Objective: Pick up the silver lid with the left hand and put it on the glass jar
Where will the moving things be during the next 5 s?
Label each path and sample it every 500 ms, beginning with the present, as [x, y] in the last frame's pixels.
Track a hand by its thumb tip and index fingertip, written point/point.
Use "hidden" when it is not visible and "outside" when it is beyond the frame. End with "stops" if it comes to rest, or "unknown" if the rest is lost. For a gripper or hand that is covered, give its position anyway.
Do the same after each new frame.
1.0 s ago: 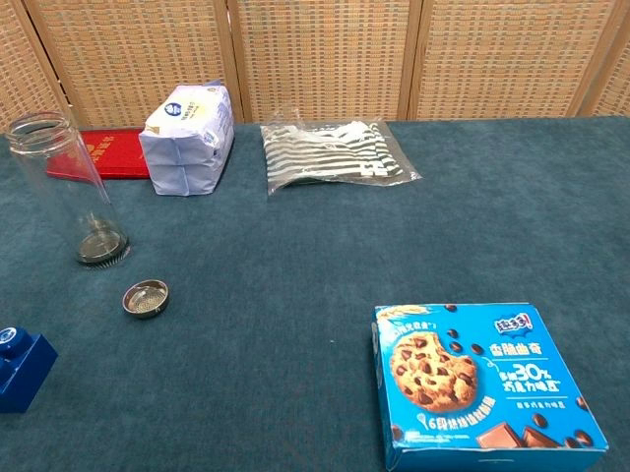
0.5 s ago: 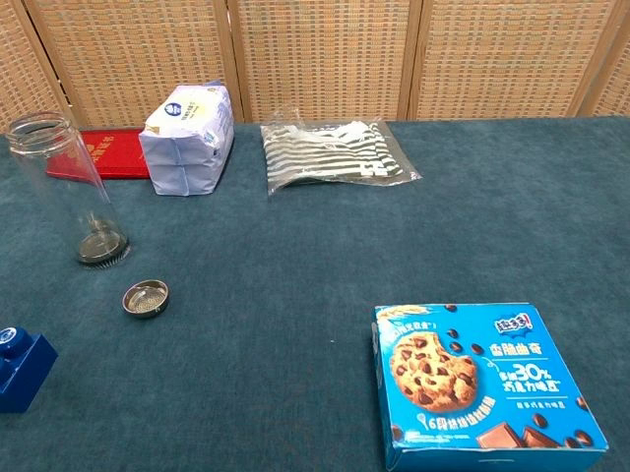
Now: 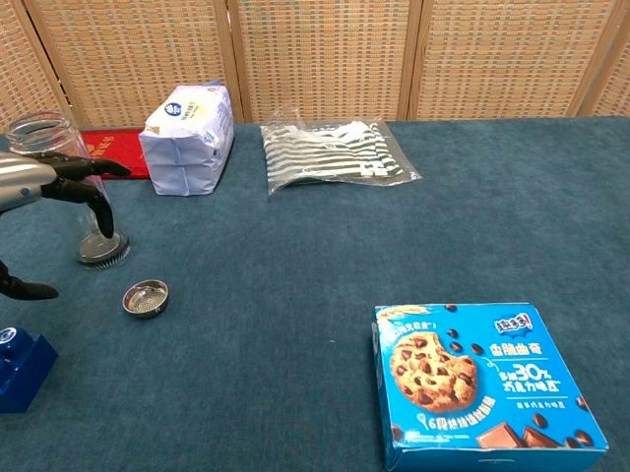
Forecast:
silver mesh lid: [146, 299] [146, 299] [146, 299] [146, 298] [153, 280] [177, 199] [115, 113] [55, 106] [39, 114] [33, 120] [39, 131]
left robot hand: [56, 293]/[108, 236] [99, 301]/[131, 262] [131, 296]/[149, 277] [140, 294]/[148, 284] [148, 269]/[151, 265] [170, 185]/[173, 181] [107, 96]/[109, 93] [53, 89]/[56, 86] [36, 99]/[38, 96] [26, 102]/[28, 100] [27, 105]/[59, 67]

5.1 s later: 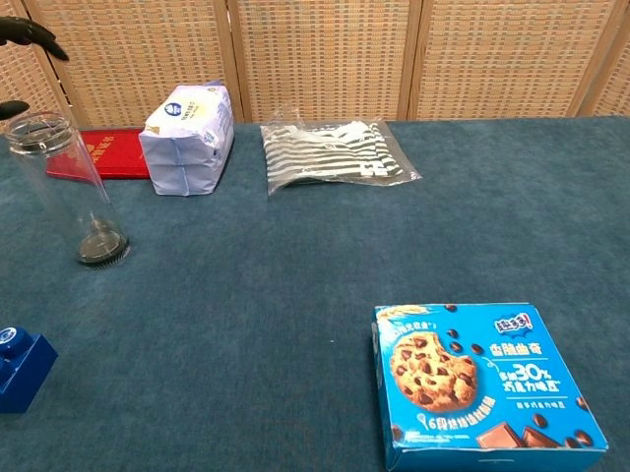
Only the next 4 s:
left robot hand: [28, 106]/[67, 59] [6, 92]/[42, 13] [0, 138]/[9, 119] [0, 143]/[22, 122] [0, 152]/[29, 134] [0, 159]/[36, 142] [0, 154]/[37, 135] [0, 113]/[20, 74] outside

